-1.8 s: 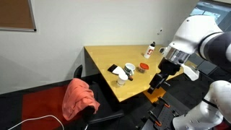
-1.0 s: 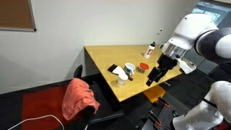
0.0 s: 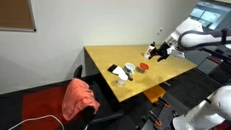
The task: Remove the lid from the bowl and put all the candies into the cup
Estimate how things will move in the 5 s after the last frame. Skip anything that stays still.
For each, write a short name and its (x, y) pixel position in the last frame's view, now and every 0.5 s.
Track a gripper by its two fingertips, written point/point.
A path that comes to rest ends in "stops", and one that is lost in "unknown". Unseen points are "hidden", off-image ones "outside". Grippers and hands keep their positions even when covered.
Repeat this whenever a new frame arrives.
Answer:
gripper: (157, 61)/(149, 59) (162, 63)/(154, 60) (162, 61)/(154, 58) (160, 60)/(153, 57) (157, 62)/(151, 59) (157, 64)/(151, 62) (157, 65)/(150, 62) (154, 66)/(149, 64) (152, 67)/(149, 65) (151, 67)/(149, 66) (149, 68)/(148, 67)

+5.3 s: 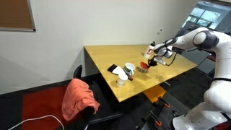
red lid: (144, 66) (145, 62) (142, 57) (136, 57) (134, 61) (132, 65) stops
gripper: (149, 67)/(148, 67) (150, 64)/(149, 64) (146, 59)/(145, 58) (140, 58)/(140, 58) (138, 61)/(137, 61) (141, 60)/(137, 59) (151, 62)/(145, 61) (154, 67)/(148, 65) (152, 69)/(146, 66) (152, 69)/(145, 67) (150, 69)/(145, 68)

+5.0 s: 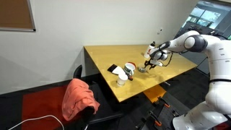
clear plastic bowl: (143, 68) (142, 68) (142, 64) (140, 60) (139, 58) (137, 58) (136, 58) (135, 59) (136, 61) (137, 62) (136, 63)
wrapped candies: (142, 70) (142, 69) (141, 66) (140, 62) (139, 59) (137, 59) (136, 60) (135, 60) (136, 60) (136, 62) (136, 62)
gripper: (150, 69)/(145, 68) (147, 68)/(146, 68) (146, 66)/(146, 65) (146, 60)/(145, 60) (143, 57)/(142, 57) (143, 57)/(141, 57) (142, 57)/(141, 57) stops

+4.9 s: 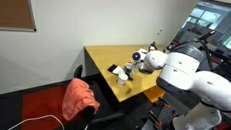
clear plastic bowl: (136, 62) (135, 64) (134, 63) hidden hidden hidden hidden hidden hidden (140, 62) (141, 60)
gripper: (142, 58)/(141, 59) (141, 58)/(140, 58) (142, 56)/(141, 56) (143, 53)/(142, 54) (142, 53)/(141, 53) (141, 53)/(140, 53) (140, 53)/(139, 54) (140, 53)/(140, 53) (142, 53)/(142, 54) (144, 54)/(143, 54) (147, 53)/(146, 54)

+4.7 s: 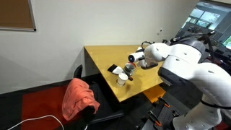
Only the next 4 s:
clear plastic bowl: (140, 62) (142, 58) (143, 57) (144, 58) (144, 59) (143, 62) (142, 65) (142, 66) (142, 67)
gripper: (145, 54)/(144, 54) (148, 53)/(147, 53) (154, 56)/(152, 55) (153, 57)/(152, 57) (151, 59)/(150, 59) (149, 64)/(148, 63) (148, 67)/(147, 67) (150, 67)/(149, 67) (147, 69)/(146, 68)

